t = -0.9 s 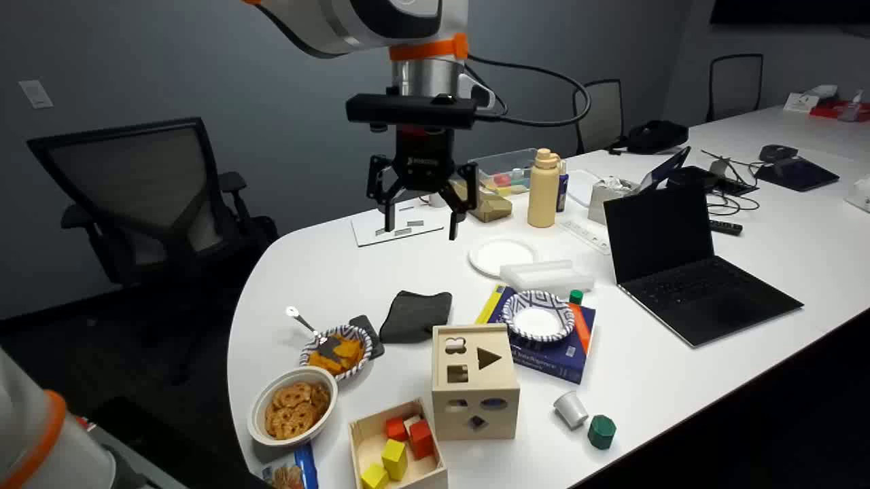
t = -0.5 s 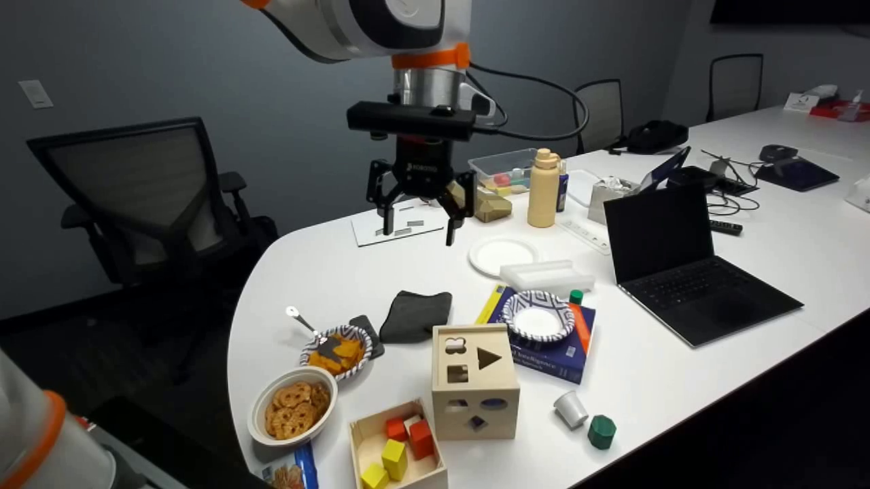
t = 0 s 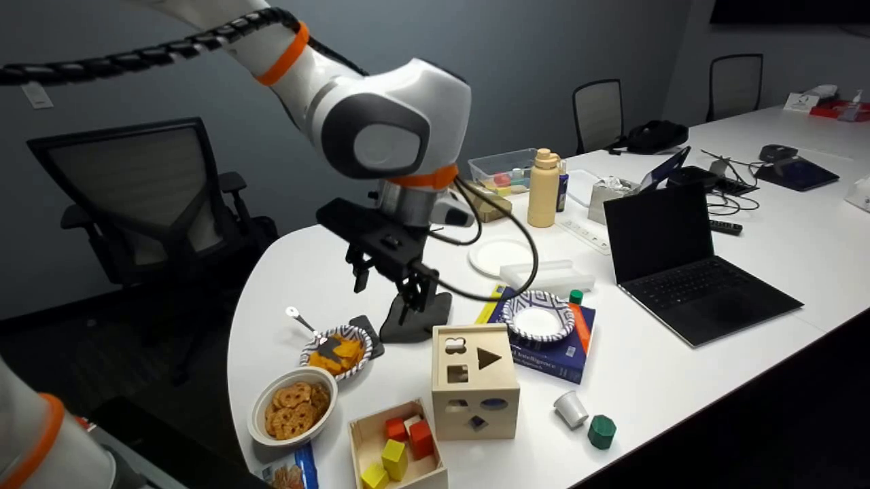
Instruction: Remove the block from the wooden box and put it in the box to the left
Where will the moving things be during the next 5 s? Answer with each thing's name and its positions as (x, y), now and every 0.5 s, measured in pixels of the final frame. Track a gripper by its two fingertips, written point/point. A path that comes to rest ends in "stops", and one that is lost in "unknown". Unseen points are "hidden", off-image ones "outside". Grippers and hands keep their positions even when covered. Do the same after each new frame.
gripper: (403, 322)/(361, 293) (368, 384)/(345, 341) (378, 403)/(373, 352) (369, 440)/(385, 386) (350, 457)/(376, 405) (342, 475)/(373, 423) (357, 477)/(384, 425) (361, 481)/(389, 430) (366, 487)/(394, 436) (376, 484)/(402, 435) (386, 469)/(397, 449)

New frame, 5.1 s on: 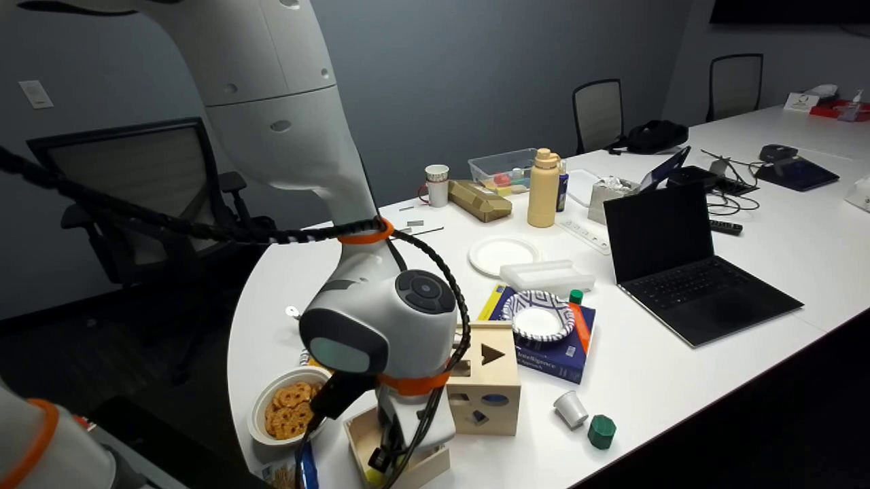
yellow rectangular block: hidden hidden (390, 452) (416, 404) (429, 353) (427, 341) (437, 351) (453, 357) (461, 365) stops
gripper: (388, 467)/(397, 448) (388, 465)/(397, 446) (384, 459)/(392, 440) (415, 408)/(416, 390) (429, 340)/(426, 324) (421, 343)/(419, 327) (434, 353)/(433, 337) (450, 354)/(449, 339) (460, 360)/(458, 345) stops

